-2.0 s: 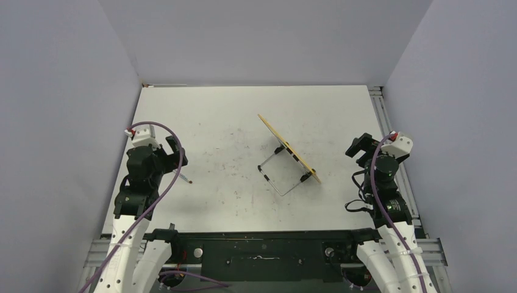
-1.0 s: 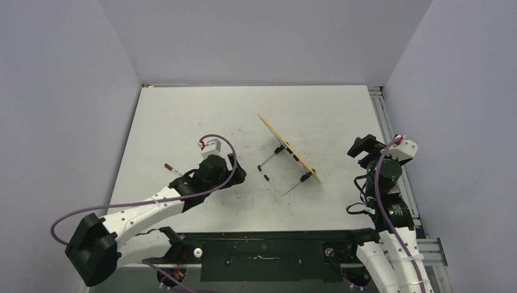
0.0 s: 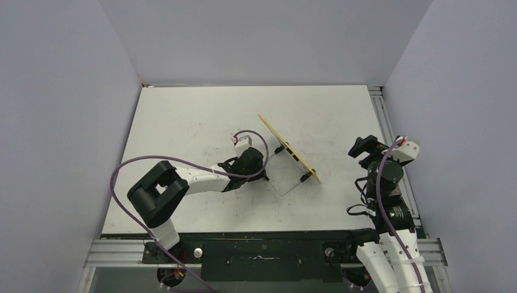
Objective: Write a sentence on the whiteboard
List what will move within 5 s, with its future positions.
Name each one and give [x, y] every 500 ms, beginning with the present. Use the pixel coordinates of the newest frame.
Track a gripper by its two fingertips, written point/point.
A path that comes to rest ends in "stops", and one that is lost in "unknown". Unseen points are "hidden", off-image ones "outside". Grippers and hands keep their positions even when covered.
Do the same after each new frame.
yellow-framed whiteboard: [288, 151] [288, 151] [285, 150] [277, 149] [273, 146] [273, 146] [273, 146] [272, 145] [264, 151] [262, 155] [262, 155]
robot's left gripper: [256, 171]/[264, 169] [255, 167]/[261, 165] [255, 164]/[256, 163] [247, 155]/[249, 155] [240, 147]/[248, 147] [219, 135]/[239, 133] [195, 137]/[219, 138] [186, 147]/[211, 148] [184, 146]/[209, 147] [182, 147]/[207, 147] [181, 147]/[205, 145]
robot's right gripper: [359, 138]/[383, 150] [359, 138]/[383, 150] [359, 138]/[383, 150] [346, 139]/[370, 147] [330, 142]/[353, 147] [301, 170]/[315, 173] [290, 167]/[297, 169] [284, 170]/[288, 171] [275, 183]/[279, 183] [270, 188]/[276, 186] [268, 195]/[278, 188]

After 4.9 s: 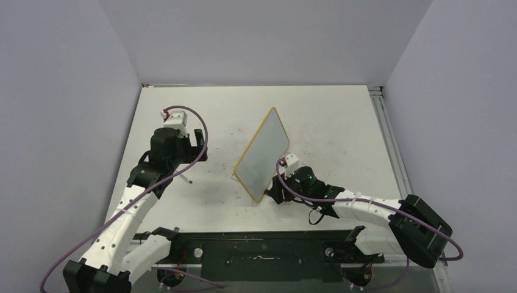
yellow-framed whiteboard: [262, 155] [262, 155] [258, 155] [256, 151] [266, 142] [275, 136] stops
robot's left gripper: [181, 147]/[206, 146] [177, 147]/[200, 143] [178, 148]/[201, 143] [178, 148]/[201, 144] [177, 148]/[200, 143] [174, 149]/[197, 143] [155, 162]/[176, 151] [158, 172]/[170, 165] [160, 169]/[170, 164] [164, 168]/[170, 165] [167, 165]/[169, 164]
robot's right gripper: [269, 193]/[278, 186] [265, 196]/[271, 190] [258, 195]/[262, 191] [247, 187]/[251, 185] [245, 172]/[249, 171] [250, 163]/[260, 163] [248, 174]/[267, 171] [261, 157]/[280, 153] [266, 162]/[285, 155] [265, 165]/[283, 159] [265, 166]/[283, 160]

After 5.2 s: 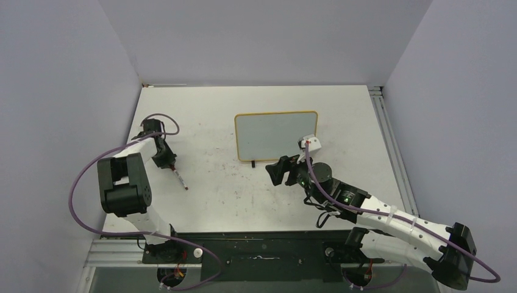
white marker pen: [180, 179] [208, 184] [239, 196] [245, 190] [249, 189] [277, 173] [270, 217] [271, 223] [268, 217] [266, 203] [263, 211]
red marker cap: [172, 167] [199, 170] [230, 182] [236, 178] [240, 176] [267, 156] hidden hidden hidden hidden hidden
robot's left gripper: [170, 166]/[172, 164] [199, 169]/[201, 167] [227, 178]/[229, 176] [234, 176]/[235, 174] [223, 178]/[240, 167] [234, 165]/[252, 182] [250, 193]/[255, 221] [253, 215]/[253, 229] [252, 217]/[252, 220] [252, 209]/[252, 212] [253, 214]/[254, 217]
robot's right gripper: [267, 166]/[285, 160] [263, 179]/[282, 172] [244, 198]/[260, 189] [244, 201]/[249, 199] [255, 194]/[258, 193] [281, 183]/[283, 182] [274, 229]/[276, 227] [273, 229]/[274, 227] [272, 219]/[281, 210] [269, 212]/[278, 205] [260, 214]/[265, 209]

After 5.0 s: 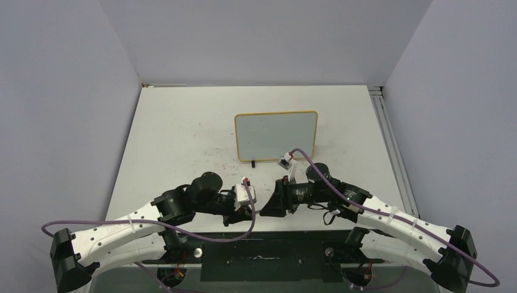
white marker pen: [263, 211] [263, 213] [267, 210] [276, 201] [284, 193] [294, 184] [298, 179] [299, 179] [299, 178] [299, 173] [289, 162]
robot's left gripper: [253, 214]/[254, 217] [254, 216]/[254, 219] [255, 215]/[255, 218] [259, 206]/[260, 209] [250, 206]/[251, 209] [235, 193]/[238, 194] [226, 198]/[228, 199] [225, 199]/[231, 200] [219, 189]/[239, 191] [208, 148]/[228, 149] [211, 119]/[228, 121]
robot's right gripper: [260, 214]/[266, 209] [259, 217]/[262, 214] [262, 213]/[264, 211] [276, 201]/[277, 199] [285, 196]/[287, 194] [297, 181]/[300, 179] [297, 183]/[301, 181] [298, 181]/[302, 180] [300, 180]/[303, 179] [300, 176]/[303, 174] [288, 162]/[291, 161]

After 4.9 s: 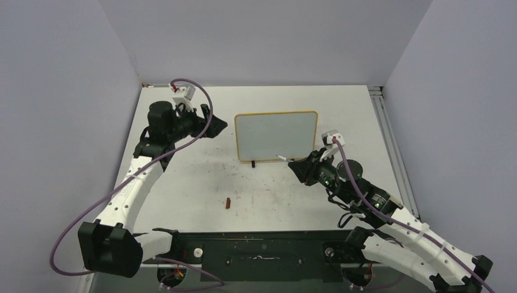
white marker pen: [290, 162] [283, 160] [285, 161] [286, 162] [288, 162] [287, 164] [275, 159] [260, 158] [255, 152] [251, 148] [251, 152]
robot's left gripper: [209, 121]/[226, 123] [231, 109]/[242, 114] [242, 113]/[244, 116] [243, 122]/[243, 123] [241, 133]/[241, 134] [238, 137]/[238, 138] [237, 145]/[241, 149] [235, 144]/[237, 147] stops
robot's right gripper: [289, 163]/[292, 162] [283, 162]/[286, 161] [286, 163]/[289, 162] [287, 164]/[290, 162] [290, 164]/[293, 163] [288, 167]/[291, 165] [277, 160]/[280, 158] [257, 159]/[260, 157] [252, 150]/[256, 148] [249, 147]/[252, 145] [248, 147]/[251, 145]

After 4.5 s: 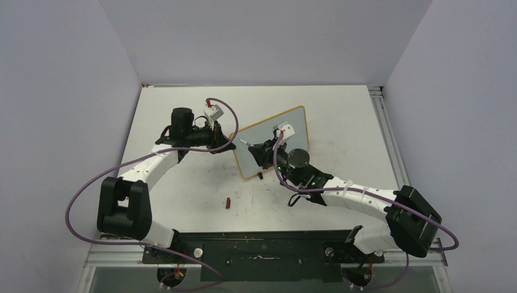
robot's right gripper: [250, 147]/[253, 146] [248, 148]/[251, 146] [247, 148]/[250, 146] [250, 159]/[253, 157] [249, 151]/[252, 149] [246, 148]/[249, 146] [247, 146]/[250, 144] [253, 146]/[256, 145] [250, 149]/[253, 148] [250, 150]/[253, 149] [254, 153]/[257, 152]

